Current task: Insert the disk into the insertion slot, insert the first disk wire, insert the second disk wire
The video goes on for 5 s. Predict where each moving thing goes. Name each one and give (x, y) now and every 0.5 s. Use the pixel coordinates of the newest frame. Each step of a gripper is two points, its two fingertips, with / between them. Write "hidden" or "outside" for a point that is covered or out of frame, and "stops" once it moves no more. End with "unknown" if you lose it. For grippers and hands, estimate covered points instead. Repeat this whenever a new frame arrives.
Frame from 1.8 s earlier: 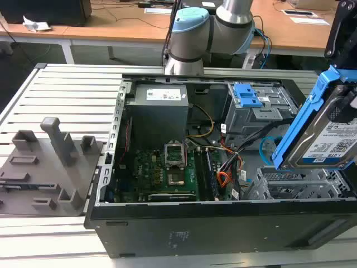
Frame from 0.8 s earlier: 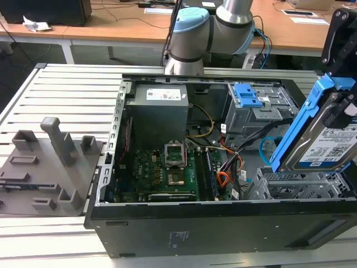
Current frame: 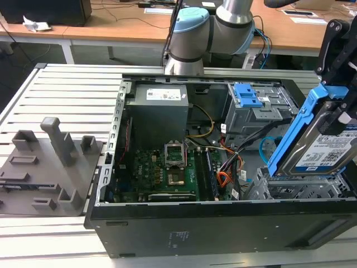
hard disk in blue caddy: (330, 132) (327, 134) (324, 137) (322, 139) (319, 142) (316, 145) (313, 148) (309, 152) (305, 156) (305, 156) (295, 174)
gripper: (314, 115)/(324, 130) (311, 120)/(320, 135) (307, 123)/(316, 137) (305, 122)/(313, 136) (303, 124)/(312, 138) (301, 128)/(309, 142) (298, 132)/(305, 146) (295, 137)/(302, 150) (292, 141)/(299, 154) stops

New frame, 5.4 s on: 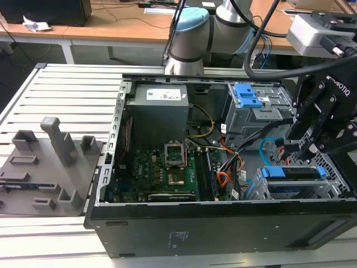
gripper: (291, 139)/(300, 156) (293, 144)/(297, 151) (295, 147)/(295, 148) (295, 147)/(295, 148) (301, 147)/(301, 147) (300, 150)/(300, 150) (297, 154)/(297, 154) (298, 158)/(298, 158) (295, 162)/(295, 163) stops

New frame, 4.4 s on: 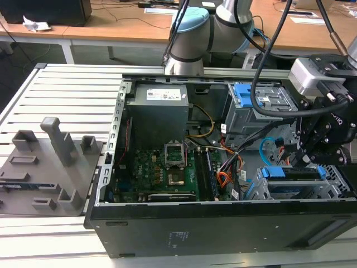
gripper: (295, 163)/(295, 164) (295, 163)/(295, 164) (295, 163)/(295, 164) (293, 160)/(297, 167) (293, 160)/(297, 167) (295, 158)/(299, 165) (297, 155)/(301, 162) (299, 153)/(302, 160) (299, 152)/(303, 159) (296, 147)/(300, 154) (294, 142)/(297, 149)

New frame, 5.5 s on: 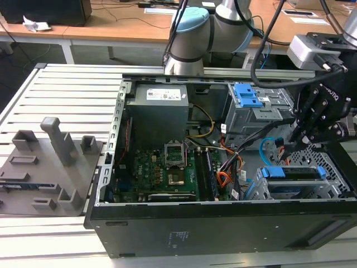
red and orange power cable with black connector: (286, 154) (286, 154) (286, 154) (286, 154) (286, 154) (285, 154) (286, 153) (289, 153) (290, 153) (292, 153) (293, 152)
gripper: (292, 141)/(296, 147) (289, 139)/(292, 145) (287, 143)/(290, 149) (287, 145)/(290, 151) (287, 145)/(290, 151) (288, 147)/(289, 150) (290, 147)/(291, 150) (295, 147)/(296, 150) (298, 147)/(300, 150) (301, 147)/(302, 150) (304, 147)/(306, 150)

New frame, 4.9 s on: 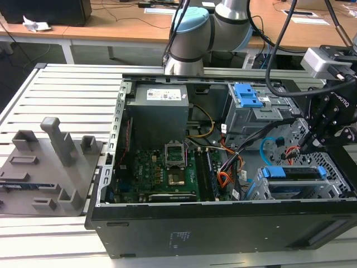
red and orange power cable with black connector: (293, 152) (293, 152) (293, 153) (292, 154) (292, 154) (293, 155) (294, 156) (294, 157) (295, 158) stops
gripper: (304, 147)/(306, 150) (304, 147)/(306, 150) (302, 147)/(304, 150) (301, 148)/(302, 151) (302, 152)/(304, 154) (303, 153)/(305, 156) (304, 155)/(305, 157) (305, 156)/(306, 159) (306, 158)/(307, 161) stops

